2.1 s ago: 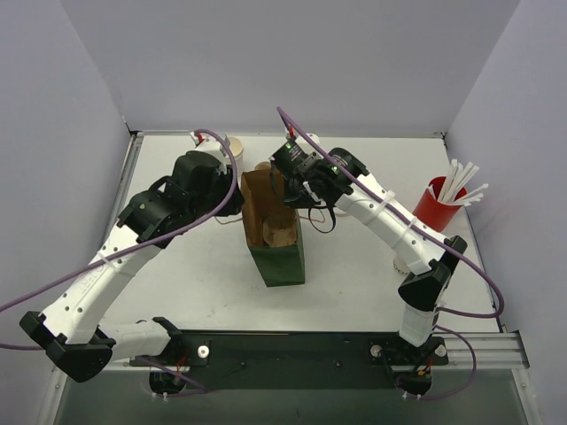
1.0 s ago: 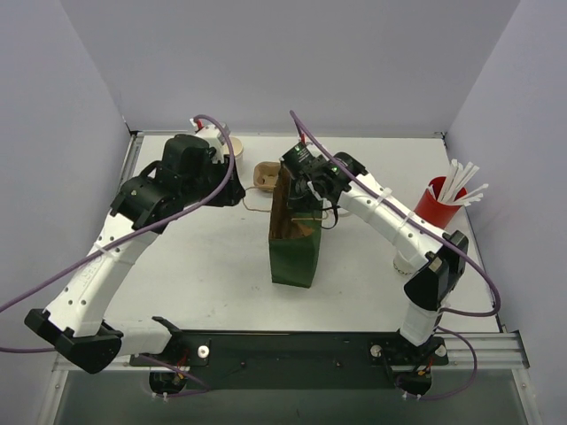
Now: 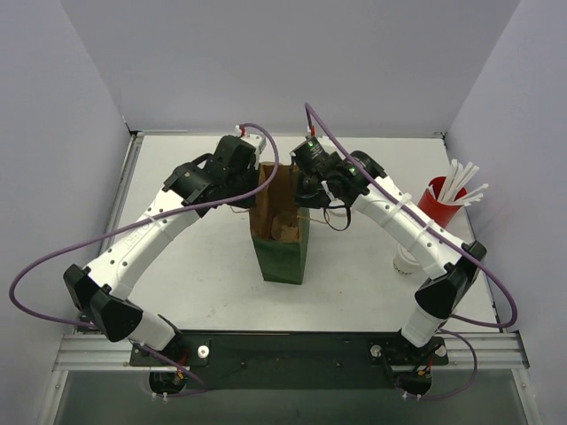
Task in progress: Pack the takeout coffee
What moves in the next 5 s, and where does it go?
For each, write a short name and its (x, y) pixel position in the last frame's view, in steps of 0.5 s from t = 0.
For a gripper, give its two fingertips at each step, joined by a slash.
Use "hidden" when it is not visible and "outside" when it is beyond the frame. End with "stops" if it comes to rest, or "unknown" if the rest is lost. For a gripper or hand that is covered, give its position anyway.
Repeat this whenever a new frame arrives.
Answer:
green paper bag: (280, 224) (277, 217) (274, 210) (277, 223) (280, 218) (275, 220) (269, 223) (263, 226) stops
brown pulp cup carrier: (284, 236) (278, 227) (272, 219) hidden (283, 227) (278, 230) (272, 233) (267, 236) stops
robot's left gripper: (253, 199)/(253, 199) (249, 195)/(249, 195) (250, 189)/(250, 189) (249, 210)/(249, 210) (250, 198)/(250, 198) (237, 197)/(237, 197) (239, 201)/(241, 201) (238, 199)/(248, 201) stops
robot's right gripper: (295, 203)/(295, 203) (300, 199)/(300, 199) (298, 196)/(298, 196) (306, 205)/(306, 205) (304, 198)/(304, 198) (293, 197)/(302, 198) (314, 186)/(336, 190) (387, 236)/(416, 250) (404, 240)/(432, 257) (404, 239)/(430, 256) (403, 234)/(428, 251)

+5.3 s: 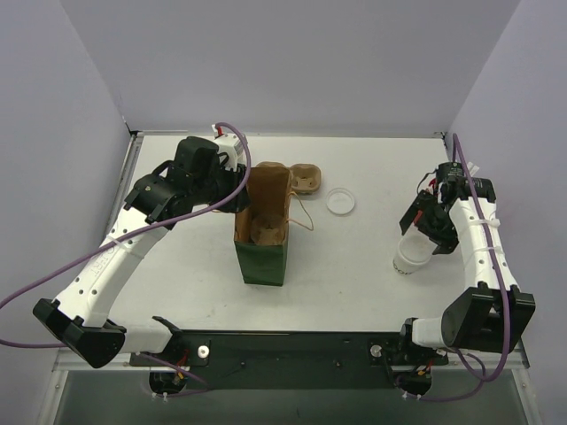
white lidded coffee cup: (411, 255) (411, 255) (411, 255) (411, 255) (411, 255) (411, 255) (411, 255) (411, 255) (411, 255) (409, 253) (403, 242)
robot's right gripper: (405, 234)/(431, 251) (403, 242)/(428, 258) (404, 241)/(428, 257) (403, 241)/(425, 256) (401, 241)/(425, 256) (401, 240)/(426, 255) (403, 238)/(427, 253) (402, 240)/(426, 255) (403, 242)/(425, 255) (402, 242)/(424, 255) (395, 229)/(418, 241)

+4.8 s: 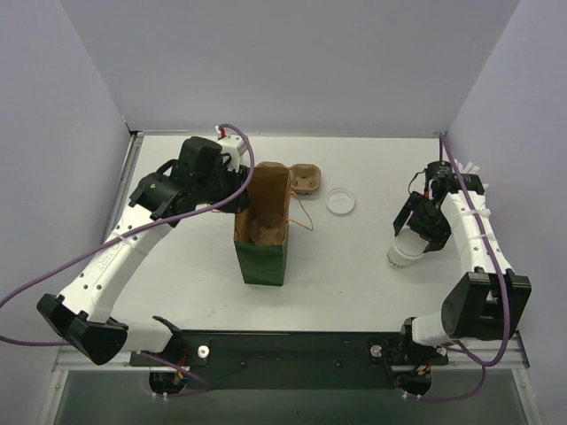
green paper bag: (263, 226) (261, 226) (263, 226) (261, 226) (250, 212) (248, 211) (260, 222) (270, 221) (282, 222) (306, 220) (321, 225)
white lidded coffee cup: (407, 249) (397, 232) (395, 227) (394, 226) (388, 221) (366, 209) (342, 198) (326, 190) (315, 198) (321, 203) (326, 213)
brown pulp cup carrier: (267, 236) (267, 236) (267, 236) (266, 236) hidden hidden hidden (268, 229) (275, 231) (300, 231) (316, 237)
robot's left gripper: (241, 201)/(251, 203) (236, 198)/(247, 201) (226, 190)/(242, 194) (228, 199)/(242, 203) (225, 194)/(225, 194) (241, 196)/(241, 196) (252, 190)/(252, 190) (258, 189)/(258, 189) (273, 192)/(273, 192) (296, 195)/(296, 195) (303, 198)/(303, 198)
robot's right gripper: (398, 236)/(420, 249) (390, 220)/(413, 231) (389, 214)/(412, 226) (388, 214)/(412, 226) (386, 209)/(410, 220) (363, 199)/(386, 209) (343, 184)/(364, 196) (328, 174)/(348, 188) (310, 186)/(330, 198) (314, 194)/(338, 202) (318, 204)/(343, 209)

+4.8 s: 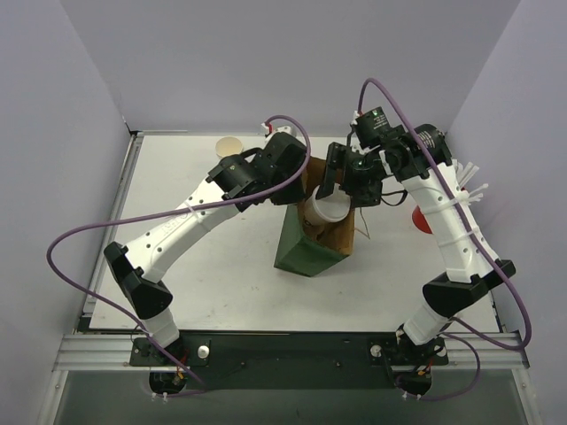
green paper bag: (315, 220) (325, 229) stops
white lidded coffee cup: (327, 206) (325, 220) (324, 228) (324, 233) (325, 237) (326, 240) (326, 241) (326, 242) hidden hidden hidden
brown pulp cup carrier: (309, 232) (321, 241) (321, 245) hidden hidden hidden hidden hidden hidden hidden hidden
robot's left gripper: (302, 196)/(302, 196) (301, 208)/(301, 208) (296, 214)/(296, 214) (295, 214)/(295, 214) (297, 212)/(297, 212) (298, 213)/(298, 213) (297, 214)/(297, 214) stops
robot's right gripper: (319, 197)/(343, 203) (311, 213)/(336, 214) (310, 224)/(336, 223) (307, 232)/(333, 230) (312, 244)/(338, 242) (312, 250)/(338, 248) (311, 251)/(336, 249) (311, 254)/(336, 252) stops

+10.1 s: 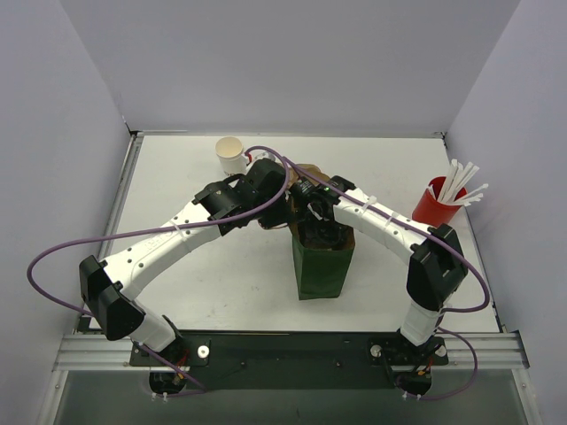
robot's right gripper: (305, 252)/(328, 250) (307, 257)/(337, 253) (309, 260)/(341, 255) (311, 260)/(343, 255) (311, 258)/(343, 254) (311, 256)/(344, 252) (312, 253)/(345, 249) stops

